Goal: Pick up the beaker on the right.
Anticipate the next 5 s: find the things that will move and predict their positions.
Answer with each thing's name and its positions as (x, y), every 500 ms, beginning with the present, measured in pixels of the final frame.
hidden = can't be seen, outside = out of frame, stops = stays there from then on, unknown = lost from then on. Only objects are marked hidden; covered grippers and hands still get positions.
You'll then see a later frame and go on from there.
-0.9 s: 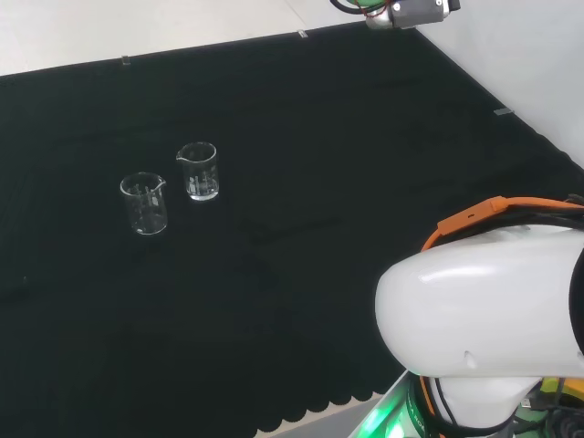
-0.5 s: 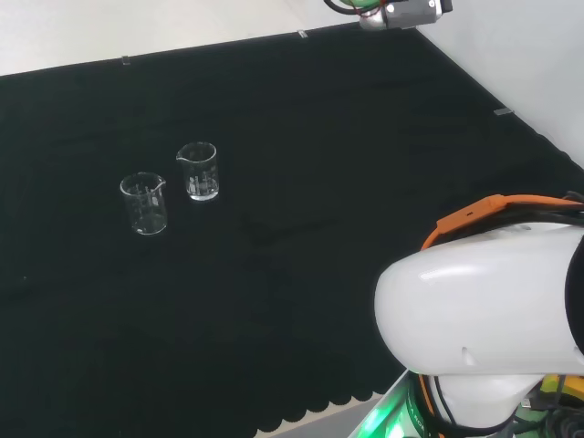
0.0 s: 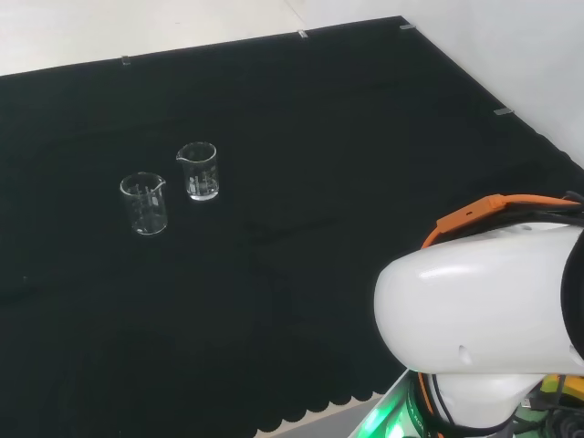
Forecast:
robot's hand: outside outside outside outside (270, 30) (257, 61) (243, 92) (227, 109) (217, 126) (214, 137) (209, 145)

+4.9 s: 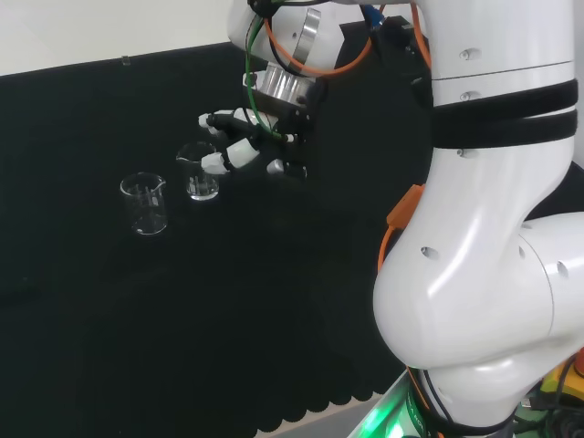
robot's hand: (210, 144) (207, 150) (201, 151) (199, 151) (197, 151) (196, 158) (190, 159) (189, 162) (187, 164) (185, 169) (183, 164)

